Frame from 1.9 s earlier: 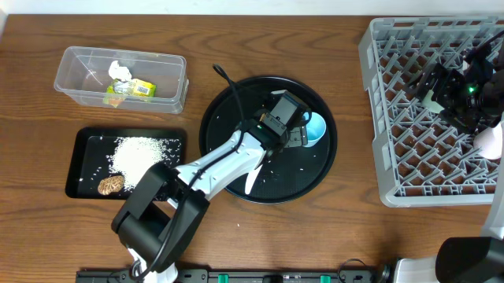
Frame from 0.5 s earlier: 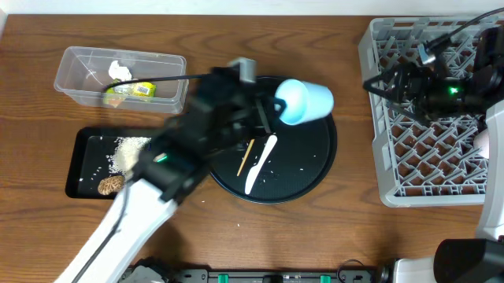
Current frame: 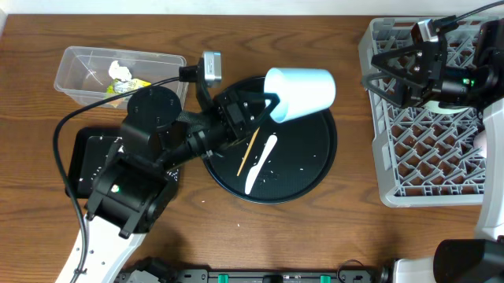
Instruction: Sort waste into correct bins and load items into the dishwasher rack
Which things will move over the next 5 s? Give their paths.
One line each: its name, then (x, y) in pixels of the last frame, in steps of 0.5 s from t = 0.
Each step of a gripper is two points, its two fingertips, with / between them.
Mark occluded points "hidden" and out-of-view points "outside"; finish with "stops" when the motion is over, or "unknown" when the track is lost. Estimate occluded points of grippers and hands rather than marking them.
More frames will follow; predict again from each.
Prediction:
light blue cup: (299, 94) (314, 71) (318, 65) (330, 72) (329, 72) (325, 68) (321, 64) (318, 61) stops
left gripper: (278, 97)/(276, 104) (295, 80)/(293, 86) (300, 76)/(298, 83) (311, 83)/(309, 90) (310, 83)/(308, 89) (307, 79)/(304, 86) (303, 76)/(301, 83) (300, 73)/(298, 80) (300, 74)/(298, 80) (299, 75)/(297, 81) (302, 78)/(299, 84)
right gripper: (363, 82)/(373, 60) (351, 90)/(363, 55) (345, 93)/(359, 53) (343, 92)/(352, 47) (348, 90)/(343, 38) (338, 87)/(334, 40) (328, 85)/(325, 41) (321, 82)/(319, 42) (329, 79)/(326, 39) (330, 77)/(328, 39) (334, 77)/(329, 39)

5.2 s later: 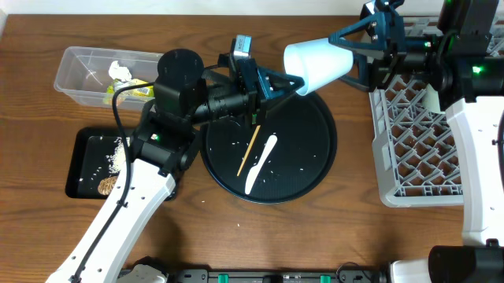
light blue cup: (317, 65) (313, 65) (312, 65) (311, 64) (310, 64) (313, 59) (355, 35) (384, 15) (418, 48) (455, 94) (473, 132)
left gripper: (303, 79)/(301, 86) (297, 78)/(295, 84) (295, 77)/(293, 83) (293, 76)/(291, 82) (291, 74)/(290, 83) (294, 72)/(291, 88) (296, 74)/(292, 91) (297, 76)/(292, 93) (297, 79)/(292, 95) (297, 82)/(291, 97) (297, 85)/(291, 100)
right gripper: (337, 77)/(329, 39) (338, 77)/(329, 40) (335, 78)/(327, 42) (330, 79)/(322, 44) (327, 79)/(318, 46) (333, 74)/(322, 42) (376, 56)/(366, 21) (401, 37)/(392, 6) (428, 59)/(422, 36) (457, 93)/(453, 77) (476, 128)/(468, 113)

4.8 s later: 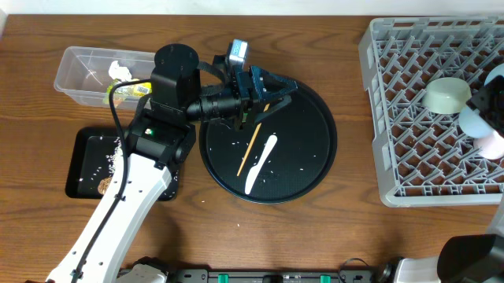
light blue cup: (477, 121) (467, 148) (450, 153) stops
left gripper: (297, 83)/(291, 99) (298, 88)/(291, 102) (291, 93)/(284, 108) (258, 105)/(250, 129) (215, 118)/(219, 136) (170, 125)/(173, 140) (124, 132)/(128, 143) stops
right gripper: (475, 112)/(472, 102) (477, 151)/(461, 128) (466, 134)/(445, 111) (418, 99)/(410, 83) (389, 108)/(376, 88) (330, 119)/(323, 93) (270, 130)/(270, 98) (261, 148)/(242, 140) (269, 160)/(250, 152) (268, 161)/(251, 155) (267, 162)/(253, 158)

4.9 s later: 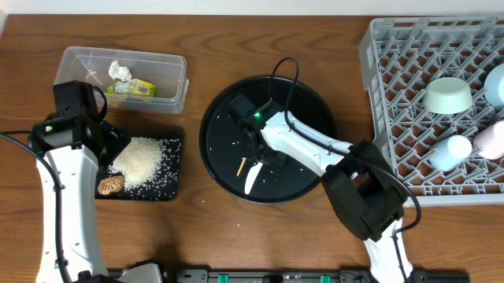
white plastic knife: (260, 164) (263, 166) (271, 167) (264, 155) (258, 149) (259, 151) (261, 154) (263, 157) (272, 148) (285, 129) (284, 127)
wooden chopstick: (254, 137) (253, 141) (255, 146) stops
right gripper: (267, 162)/(253, 157) (267, 163)/(256, 159) (274, 163)/(263, 159) (292, 142)/(282, 139) (291, 136)/(275, 127) (278, 148)/(261, 137) (271, 156)/(258, 147) (269, 157)/(260, 150) (281, 143)/(274, 137) (320, 114)/(313, 110) (376, 109)/(367, 102)

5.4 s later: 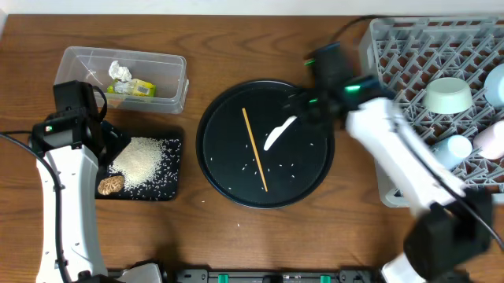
white plastic knife: (284, 127) (284, 127) (276, 125) (261, 127) (263, 126) (265, 125) (265, 125) (269, 124) (318, 93) (385, 65) (395, 67)
wooden chopstick: (255, 149) (255, 149) (257, 154) (265, 163) (262, 161) (257, 159) (253, 159) stops
round black plate: (265, 144) (265, 144) (264, 146) (265, 153) (264, 151) (262, 150) stops
right gripper: (301, 119)/(286, 106) (284, 143)/(269, 134) (279, 141)/(268, 135) (272, 134)/(260, 130) (272, 140)/(260, 138) (273, 145)/(262, 145) (273, 147)/(265, 147) (274, 146)/(266, 146) (318, 121)/(311, 120) (385, 95)/(379, 94) (396, 92)/(390, 91)

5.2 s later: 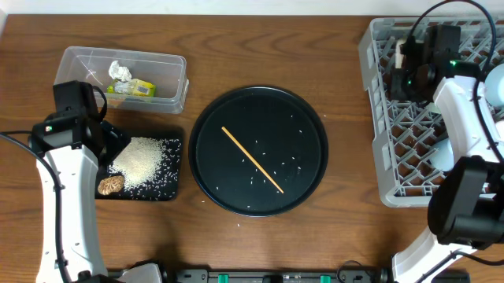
wooden chopstick: (253, 160) (253, 160) (253, 160) (253, 160) (252, 160) (266, 144) (302, 102) (338, 60) (396, 55) (402, 68) (389, 76)
right gripper: (401, 91)/(395, 90) (396, 85)/(385, 80) (332, 106)/(320, 91) (270, 151)/(260, 135) (250, 169)/(248, 153) (266, 154)/(268, 147) (305, 119)/(303, 115) (344, 83)/(338, 83) (398, 73)/(392, 73) (405, 77)/(399, 77) (400, 79)/(384, 78)

